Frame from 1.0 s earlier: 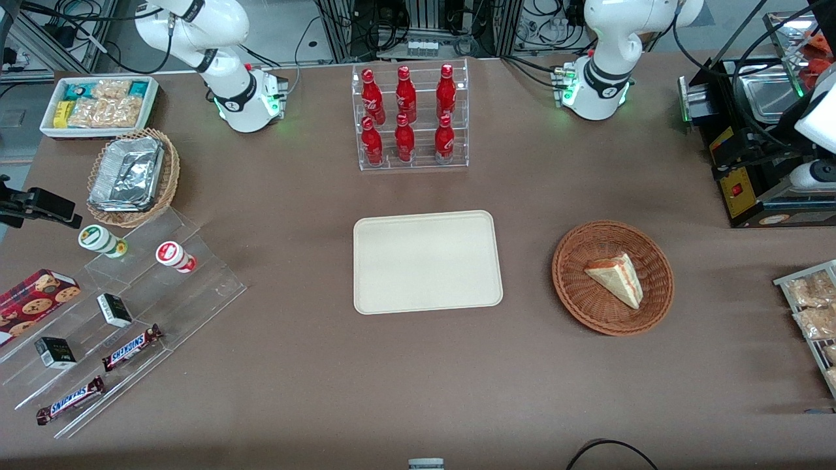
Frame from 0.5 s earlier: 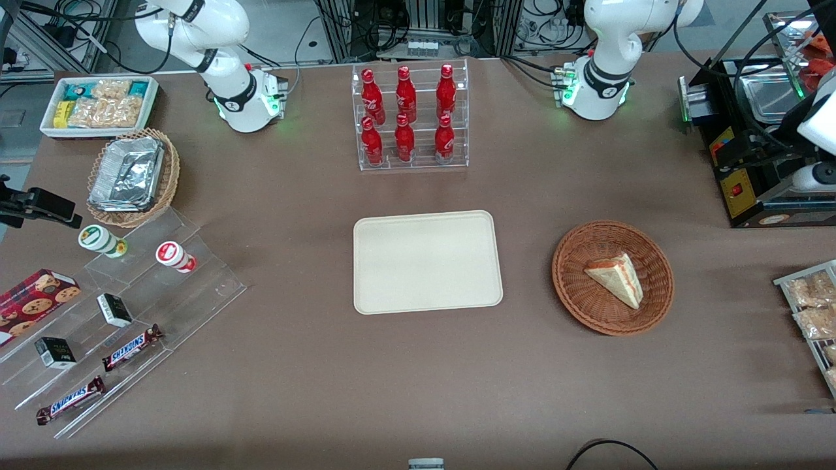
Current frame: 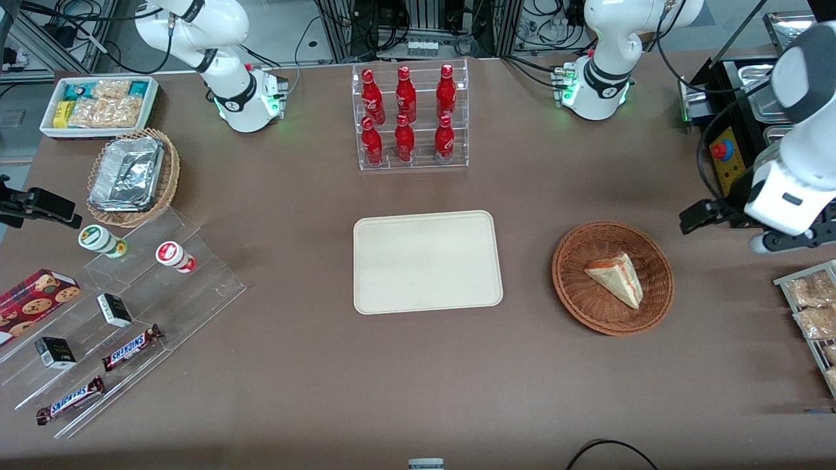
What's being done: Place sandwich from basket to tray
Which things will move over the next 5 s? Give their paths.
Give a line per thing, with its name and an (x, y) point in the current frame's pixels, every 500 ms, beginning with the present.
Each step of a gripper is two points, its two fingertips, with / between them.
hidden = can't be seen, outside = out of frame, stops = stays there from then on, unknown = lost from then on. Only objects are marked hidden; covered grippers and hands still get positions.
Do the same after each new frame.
triangular sandwich: (618, 278) (618, 278) (618, 278) (618, 278) (618, 278) (618, 278) (618, 277) (619, 262) (599, 243) (533, 244) (470, 259)
gripper: (684, 230)/(731, 220) (645, 265)/(676, 242) (622, 280)/(648, 256) (625, 280)/(649, 256) (619, 282)/(640, 258) (610, 285)/(630, 262) (613, 279)/(621, 270) (630, 259)/(636, 254) (597, 233)/(605, 229) (523, 227)/(532, 225) (459, 242)/(466, 242)

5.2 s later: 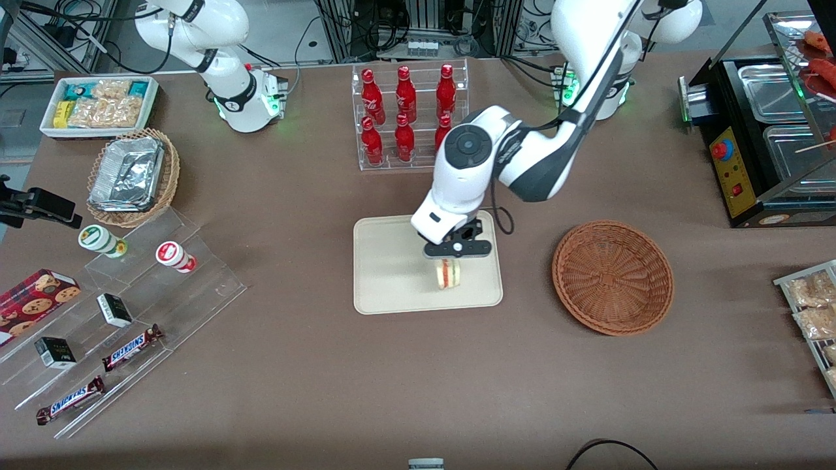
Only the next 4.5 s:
triangular sandwich: (447, 264) (424, 260) (422, 262) stops
gripper: (443, 245)/(451, 245) (421, 244)/(428, 244) (417, 252)/(424, 252) (417, 253)/(426, 254) (405, 251)/(434, 253) (426, 238)/(469, 234) (545, 222)/(593, 212) (639, 199)/(691, 193) (698, 193)/(751, 187) (727, 194)/(782, 188)

